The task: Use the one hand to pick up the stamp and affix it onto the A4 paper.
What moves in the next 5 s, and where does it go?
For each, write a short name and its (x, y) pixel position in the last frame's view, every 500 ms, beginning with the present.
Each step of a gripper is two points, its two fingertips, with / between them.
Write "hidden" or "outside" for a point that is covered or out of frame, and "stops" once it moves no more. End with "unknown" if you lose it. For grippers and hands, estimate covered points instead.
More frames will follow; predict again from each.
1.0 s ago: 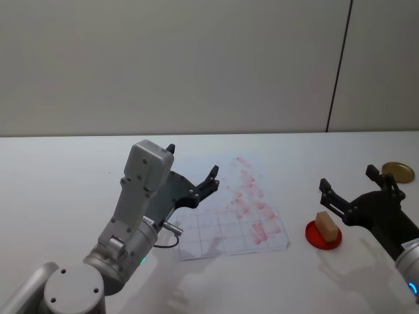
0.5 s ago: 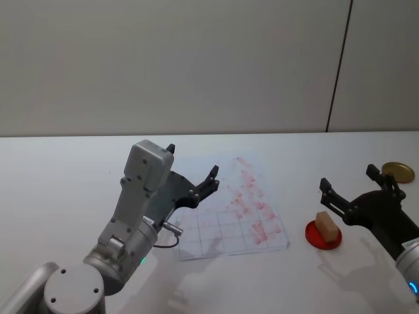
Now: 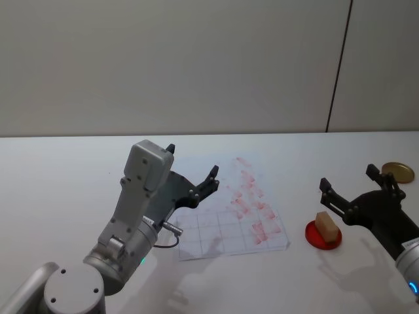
wooden block stamp: (327, 227) (325, 227) (325, 227) (325, 227) (327, 226) (327, 228) (328, 228) (322, 211) (289, 202) (260, 207) (247, 215)
robot's right gripper: (321, 182)/(364, 168) (323, 183)/(366, 169) (325, 195)/(366, 186) (311, 211)/(350, 202) (309, 217)/(332, 212) (317, 222)/(326, 220) (317, 224)/(326, 222) (311, 203)/(319, 200) (278, 186)/(287, 183) (248, 204)/(256, 201) (235, 213)/(243, 209)

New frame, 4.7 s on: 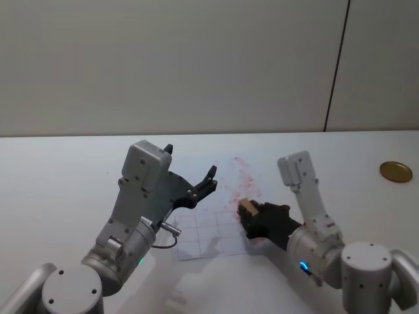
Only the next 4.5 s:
wooden block stamp: (249, 213) (246, 216) (245, 217) (247, 214) (252, 194) (262, 156) (297, 176) (326, 197) (329, 215) (323, 220)
robot's right gripper: (240, 208)/(248, 205) (235, 215)/(243, 211) (237, 219)/(244, 215) (237, 215)/(245, 212) (235, 193)/(243, 189) (249, 153)/(257, 149) (290, 160)/(299, 157) (316, 194)/(325, 191) (319, 212)/(327, 209) (306, 209)/(329, 201)

